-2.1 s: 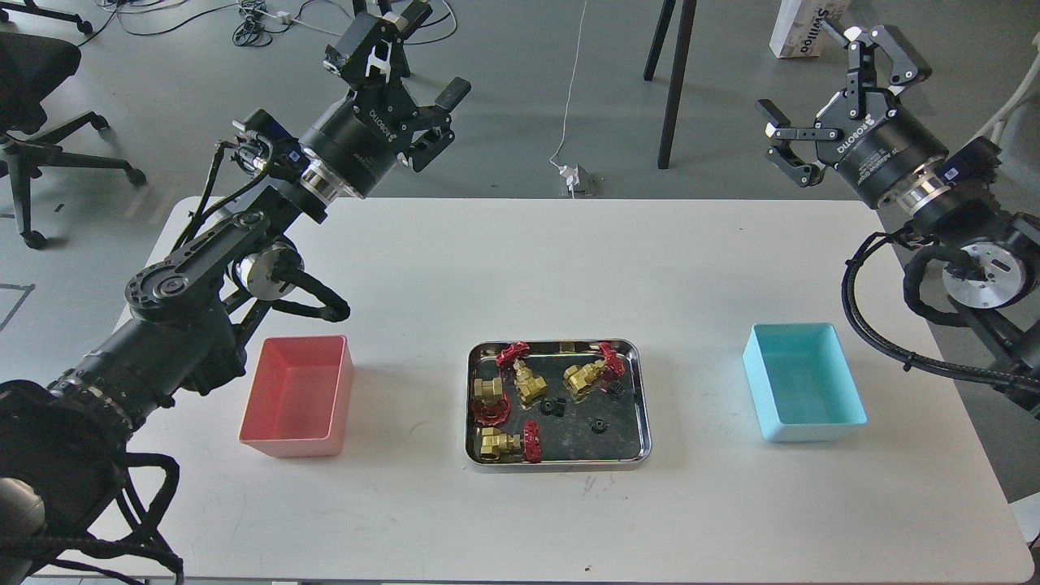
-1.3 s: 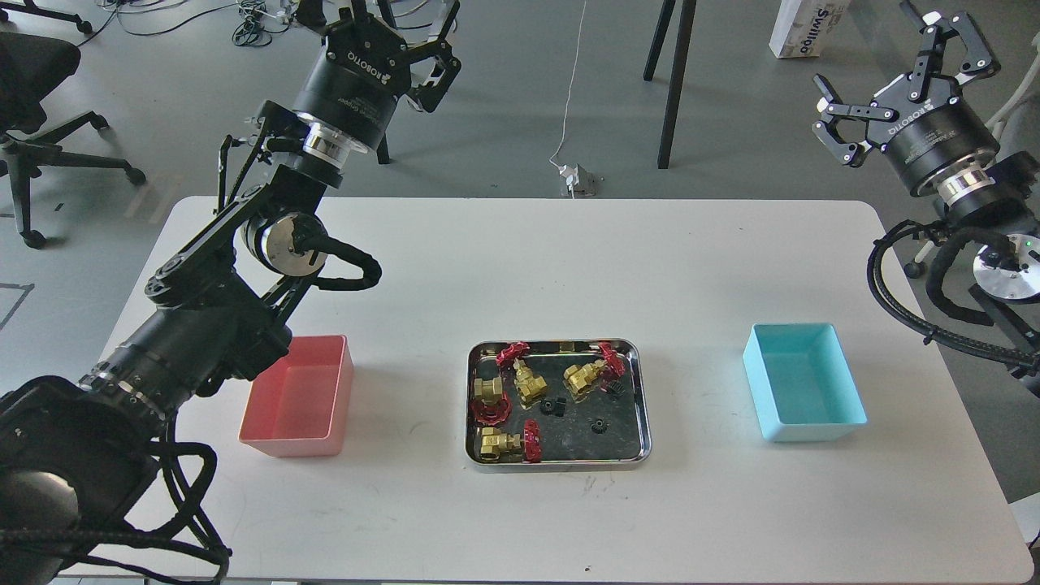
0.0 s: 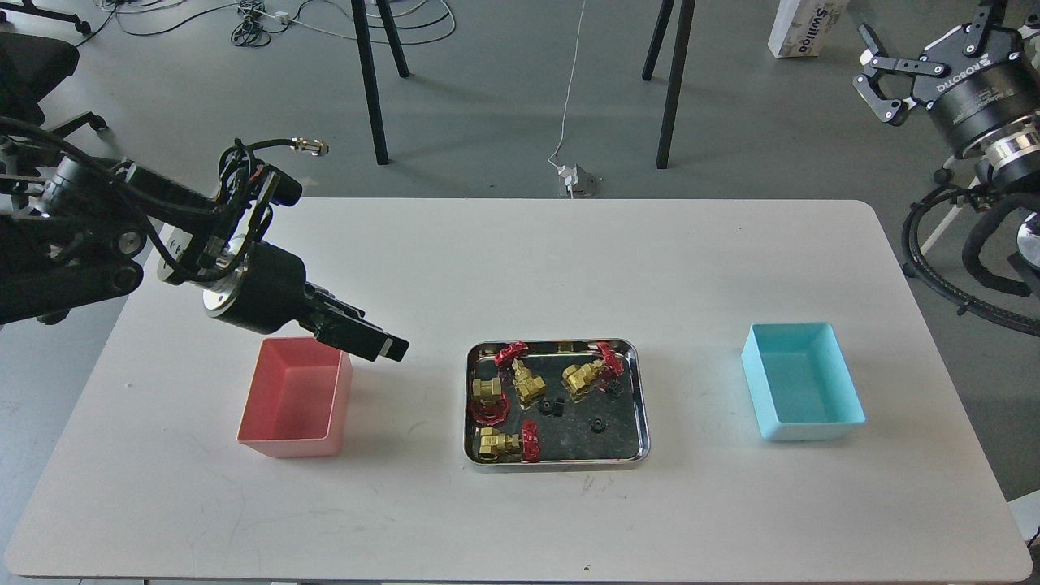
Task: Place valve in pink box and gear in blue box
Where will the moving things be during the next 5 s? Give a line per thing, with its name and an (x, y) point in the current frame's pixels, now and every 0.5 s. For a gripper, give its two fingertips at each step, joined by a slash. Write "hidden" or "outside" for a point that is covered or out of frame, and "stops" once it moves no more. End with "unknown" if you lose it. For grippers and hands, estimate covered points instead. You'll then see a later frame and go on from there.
brass valve with red handwheel: (489, 400) (489, 400) (489, 400) (489, 400) (489, 400) (489, 400) (489, 400) (497, 395) (496, 362) (399, 327) (306, 333)
robot's left gripper: (393, 362)/(351, 336) (426, 399)/(387, 372) (492, 392)/(455, 359) (498, 393)/(461, 361) (504, 412)/(470, 381) (502, 411)/(477, 389) (492, 408)/(475, 393) (495, 398)/(483, 388) (495, 363)/(490, 359) (389, 316)/(384, 313) (291, 340)/(285, 338)
robot's right gripper: outside/(868, 5) outside outside outside outside outside outside outside/(805, 5) outside/(807, 4) outside outside

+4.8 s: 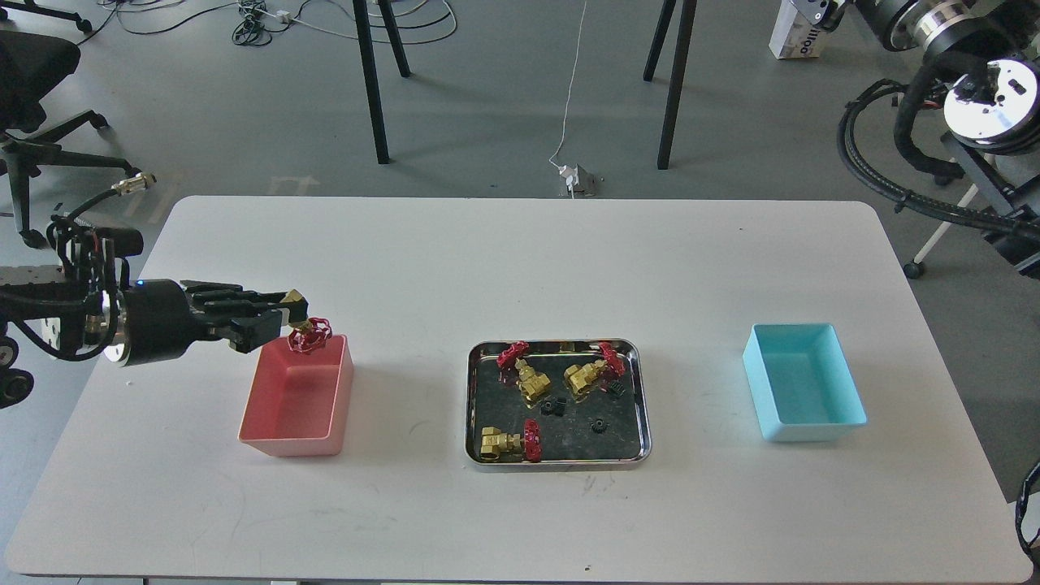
brass valve with red handwheel: (306, 322) (307, 354) (312, 378) stops
small black gear: (598, 426) (598, 426) (598, 426) (598, 426) (598, 426) (598, 426) (598, 426) hidden hidden hidden (721, 320)
robot's left gripper: (294, 317)/(289, 314) (294, 358)/(288, 355) (308, 383)/(297, 377) (314, 368)/(285, 357) (437, 73)/(444, 122) outside/(475, 35) outside/(474, 62) (435, 11)/(474, 78) (433, 21)/(472, 86) (437, 24)/(477, 89) (454, 28)/(493, 93)
robot's right gripper: outside outside outside outside/(777, 6) (635, 214)/(687, 223) (596, 430)/(622, 393) (601, 439)/(622, 411) (586, 438)/(604, 414) (589, 431)/(600, 417) (591, 425)/(594, 421) (718, 319)/(722, 316)

